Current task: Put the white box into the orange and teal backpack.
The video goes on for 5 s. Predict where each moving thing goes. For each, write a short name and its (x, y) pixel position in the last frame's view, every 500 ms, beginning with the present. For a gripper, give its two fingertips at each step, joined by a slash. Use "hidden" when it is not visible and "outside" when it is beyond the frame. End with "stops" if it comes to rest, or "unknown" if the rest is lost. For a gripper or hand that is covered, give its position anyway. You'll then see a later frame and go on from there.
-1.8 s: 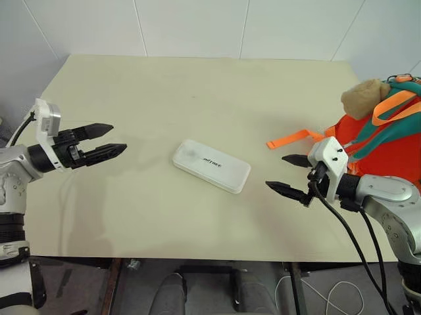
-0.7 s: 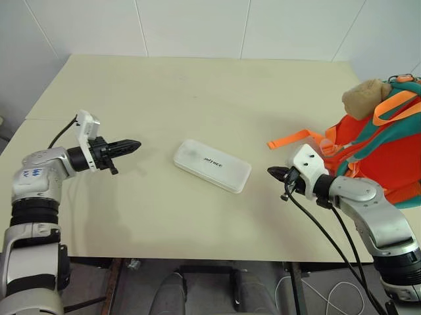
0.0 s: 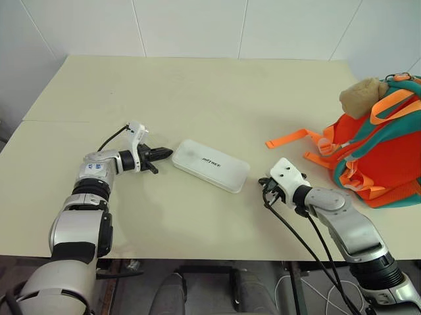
white plastic box: (212, 166) (215, 167) (214, 178) (214, 189) (218, 199) (220, 202) stops
left gripper: (172, 151)/(173, 152) (178, 152)/(178, 155) (174, 168)/(175, 171) (171, 184)/(172, 186) (174, 195)/(175, 197) (171, 184)/(172, 186) (160, 169)/(168, 175) (156, 173)/(166, 175) (160, 185)/(168, 179) (174, 193)/(183, 183) (183, 193)/(192, 181)
right gripper: (259, 180)/(258, 181) (250, 184)/(249, 185) (254, 188)/(253, 190) (257, 193)/(257, 195) (262, 202)/(261, 204) (276, 197)/(274, 199) (287, 177)/(276, 194) (290, 168)/(275, 193) (287, 169)/(272, 193) (282, 170)/(268, 193) (280, 171)/(266, 194)

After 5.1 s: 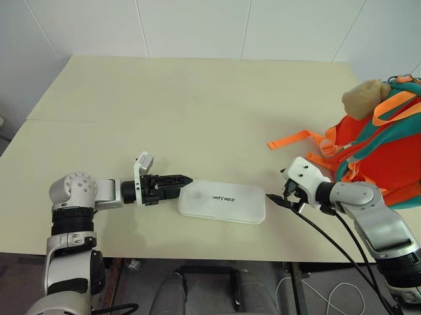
white plastic box: (222, 201) (220, 203) (221, 202) (227, 200) (232, 175) (236, 150) (241, 127) (249, 120) (239, 115) (200, 102) (189, 99)
orange and teal backpack: (388, 146) (388, 146) (388, 146) (388, 146) (388, 146) (388, 146) (388, 146) (388, 145) (381, 141) (355, 135) (302, 137)
tan plush zipper charm: (363, 98) (363, 98) (363, 98) (363, 98) (363, 98) (363, 98) (363, 98) (365, 97) (356, 93) (307, 101) (251, 120)
left gripper: (184, 192)/(193, 180) (180, 199)/(189, 191) (187, 200)/(199, 192) (193, 198)/(201, 194) (195, 177)/(203, 171) (197, 156)/(204, 149) (199, 136)/(206, 128) (202, 133)/(209, 123) (193, 130)/(199, 120) (165, 117)/(169, 106) (156, 112)/(160, 101)
right gripper: (280, 171)/(266, 194) (279, 170)/(264, 194) (274, 172)/(263, 196) (282, 167)/(269, 192) (325, 162)/(304, 180) (368, 157)/(339, 169) (405, 152)/(368, 154) (377, 128)/(350, 126) (345, 117)/(338, 116) (293, 115)/(289, 117) (256, 137)/(253, 143)

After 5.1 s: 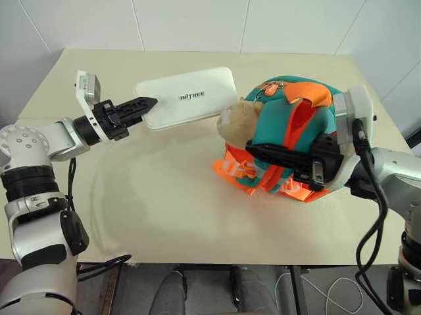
white plastic box: (187, 98) (176, 97) (167, 92) (174, 105) (206, 126) (258, 134) hidden hidden hidden hidden hidden
orange and teal backpack: (291, 137) (286, 150) (293, 148) (293, 147) (292, 148) (289, 147) stops
tan plush zipper charm: (240, 123) (236, 147) (249, 147) (253, 147) (250, 149) (243, 146) (239, 148) (238, 147) (239, 147) stops
left gripper: (154, 111)/(158, 100) (144, 109)/(147, 99) (130, 105)/(133, 97) (124, 116)/(130, 113) (159, 122)/(166, 130) (218, 123)/(222, 135) (242, 135)/(240, 152) (219, 133)/(223, 158) (213, 134)/(217, 155) (222, 142)/(224, 154) (223, 141)/(226, 152)
right gripper: (249, 142)/(245, 148) (258, 167)/(255, 174) (276, 169)/(274, 176) (279, 168)/(277, 174) (274, 170)/(272, 176) (267, 172)/(265, 178) (262, 172)/(260, 178) (260, 171)/(258, 177) stops

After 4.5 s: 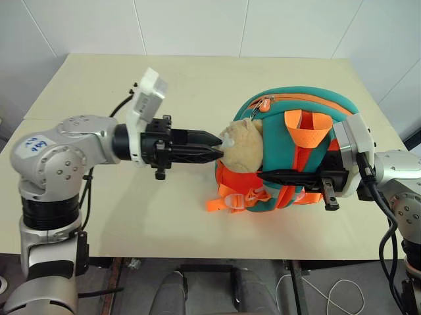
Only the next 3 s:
tan plush zipper charm: (240, 146) (241, 145) (242, 145) (244, 144) (207, 119) (186, 150) (192, 176)
left gripper: (222, 142)/(224, 154) (223, 141)/(226, 152) (224, 141)/(228, 151) (228, 142)/(232, 150) (184, 115)/(188, 121) (168, 145)/(171, 151) (177, 171)/(178, 175)

